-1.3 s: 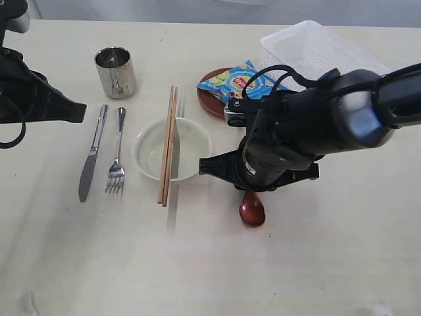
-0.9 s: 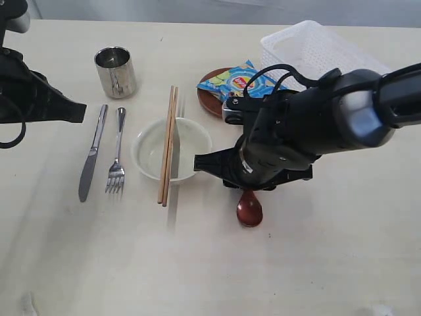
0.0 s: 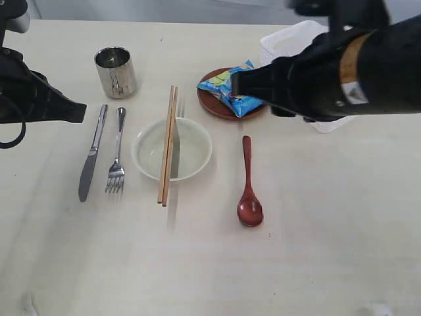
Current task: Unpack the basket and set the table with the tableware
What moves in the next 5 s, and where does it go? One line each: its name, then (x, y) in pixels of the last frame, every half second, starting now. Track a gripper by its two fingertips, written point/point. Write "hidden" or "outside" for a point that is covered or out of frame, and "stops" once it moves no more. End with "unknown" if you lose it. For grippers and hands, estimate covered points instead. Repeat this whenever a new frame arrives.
robot's left gripper: (50, 103)/(51, 103) (50, 103)/(51, 103) (50, 103)/(51, 103) (50, 103)/(51, 103) (50, 103)/(51, 103) (50, 103)/(51, 103) (50, 103)/(51, 103) (51, 102)/(51, 103) outside outside outside
robot's right gripper: (267, 88)/(296, 89) outside outside outside outside outside outside stops

